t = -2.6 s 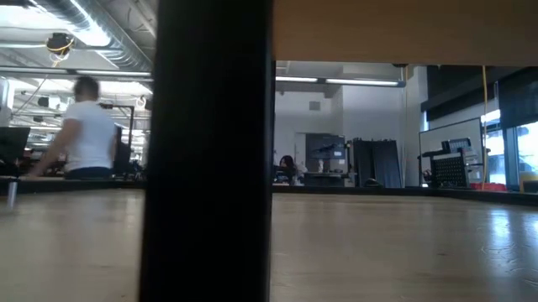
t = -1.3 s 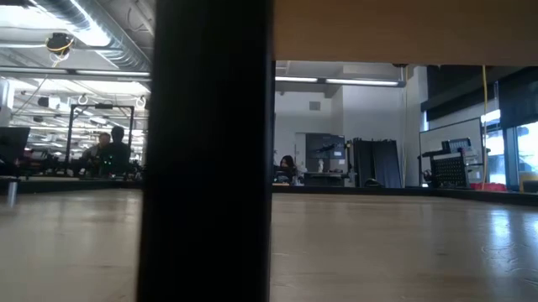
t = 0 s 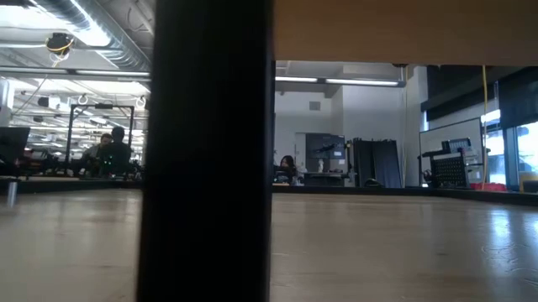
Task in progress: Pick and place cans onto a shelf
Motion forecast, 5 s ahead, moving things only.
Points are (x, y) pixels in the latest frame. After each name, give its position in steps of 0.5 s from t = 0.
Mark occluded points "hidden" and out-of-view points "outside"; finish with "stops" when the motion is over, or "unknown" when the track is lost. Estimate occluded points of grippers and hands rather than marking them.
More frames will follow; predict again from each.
yellow mushroom can: hidden hidden hidden hidden hidden hidden (306, 167) (298, 199) stops

